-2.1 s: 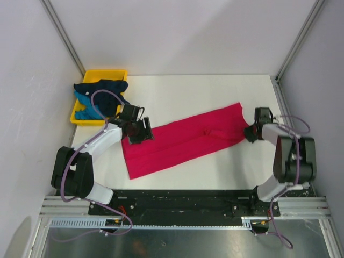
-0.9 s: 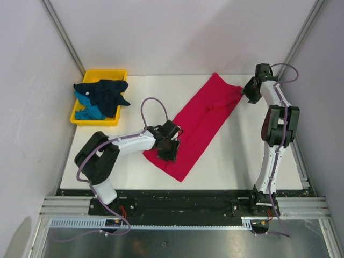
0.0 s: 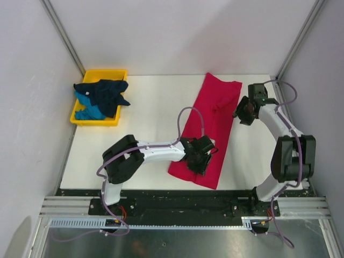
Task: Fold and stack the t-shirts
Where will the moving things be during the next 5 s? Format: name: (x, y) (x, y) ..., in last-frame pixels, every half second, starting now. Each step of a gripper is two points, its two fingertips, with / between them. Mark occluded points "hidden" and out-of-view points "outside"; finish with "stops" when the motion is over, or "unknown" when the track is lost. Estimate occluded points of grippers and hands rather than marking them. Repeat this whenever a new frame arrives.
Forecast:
robot's left gripper: (198, 172)/(204, 175) (189, 159)/(193, 160) (180, 173)/(181, 174) (176, 165)/(177, 165) (174, 170)/(175, 171) (175, 166)/(177, 167) (172, 167)/(173, 167) (170, 168)/(172, 168) (166, 169)/(171, 170) stops
robot's right gripper: (233, 118)/(240, 122) (219, 151)/(224, 154) (209, 169)/(212, 171) (207, 178)/(210, 180) (211, 180)/(216, 182) (216, 188)/(222, 191) (215, 185)/(219, 189) (215, 187)/(220, 191) (215, 188)/(217, 190) stops

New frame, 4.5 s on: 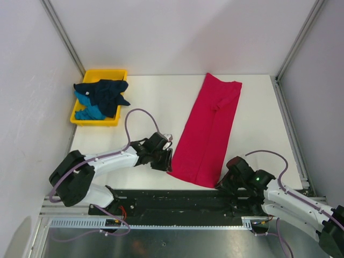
red t-shirt: (207, 133) (207, 134) (207, 135) (208, 132) (210, 124) (211, 116) (211, 115) (211, 115) (210, 114) stops
robot's left gripper: (165, 169)/(171, 170) (168, 170)/(172, 171) (173, 176)/(173, 176) (183, 167)/(183, 167) (196, 132)/(196, 132) (199, 115)/(199, 115) (197, 111)/(197, 111) (186, 110)/(192, 108) (195, 117)/(195, 117) (188, 124)/(188, 124) (180, 125)/(182, 124)
robot's right gripper: (216, 187)/(216, 187) (217, 187)/(217, 187) (218, 186)/(218, 186) (220, 171)/(220, 171) (226, 137)/(226, 137) (231, 122)/(231, 122) (233, 120)/(233, 120) (230, 112)/(234, 115) (218, 117)/(219, 118) (211, 112)/(217, 114) (212, 108)/(219, 111)

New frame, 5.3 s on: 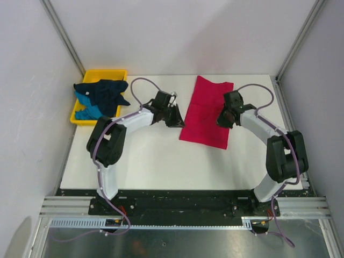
red t-shirt: (209, 113) (208, 114) (208, 114) (207, 114) (207, 114) (207, 114) (207, 114) (207, 114) (204, 119) (193, 132) (192, 136)
robot's left gripper: (185, 126)/(185, 126) (184, 135)/(184, 135) (183, 136)/(183, 136) (182, 136)/(182, 136) (181, 136)/(181, 136) (176, 133)/(180, 131) (175, 139)/(179, 138) (177, 139)/(180, 138) (179, 140)/(179, 140) (168, 163)/(168, 163) (165, 165)/(165, 165)
robot's right gripper: (218, 125)/(219, 125) (222, 144)/(222, 145) (226, 145)/(229, 147) (224, 149)/(227, 152) (224, 148)/(227, 150) (224, 149)/(226, 151) (224, 149)/(224, 149) (224, 149)/(224, 149) (224, 149)/(224, 149) (219, 162)/(219, 162) (221, 168)/(221, 168)

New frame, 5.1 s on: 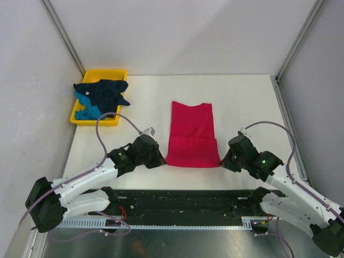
red t-shirt: (192, 137) (194, 124) (192, 117) (191, 116) (191, 116) (191, 116) (191, 116) (192, 116) (192, 116) (202, 124) (224, 140)
robot's left gripper: (166, 161)/(166, 161) (169, 116)/(169, 116) (172, 99)/(172, 99) (162, 97)/(171, 92) (171, 107)/(173, 107) (170, 117)/(172, 116) (169, 118)/(172, 117) (167, 120)/(170, 119) (165, 126)/(167, 125) (161, 135)/(163, 134) (164, 142)/(166, 141)
robot's right gripper: (221, 164)/(221, 164) (225, 119)/(225, 119) (215, 100)/(215, 100) (213, 90)/(219, 93) (207, 124)/(207, 124) (208, 134)/(209, 135) (214, 115)/(222, 119) (207, 117)/(215, 120) (209, 119)/(209, 119) (221, 131)/(221, 131) (253, 156)/(253, 156)

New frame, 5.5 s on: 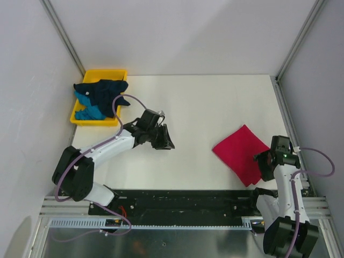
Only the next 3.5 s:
red t-shirt: (243, 155) (243, 155) (244, 155) (250, 154) (260, 154) (262, 152) stops
robot's left gripper: (171, 148)/(174, 147) (171, 146)/(174, 145) (171, 145)/(173, 144) (170, 145)/(173, 144) (170, 145)/(173, 144) (171, 142)/(174, 142) (172, 141)/(175, 140) (157, 143)/(171, 141)
robot's right gripper: (255, 162)/(261, 175) (229, 151)/(239, 158) (206, 156)/(217, 158) (215, 148)/(226, 152) (226, 142)/(236, 148) (229, 133)/(238, 140) (227, 130)/(236, 137) (207, 129)/(221, 134)

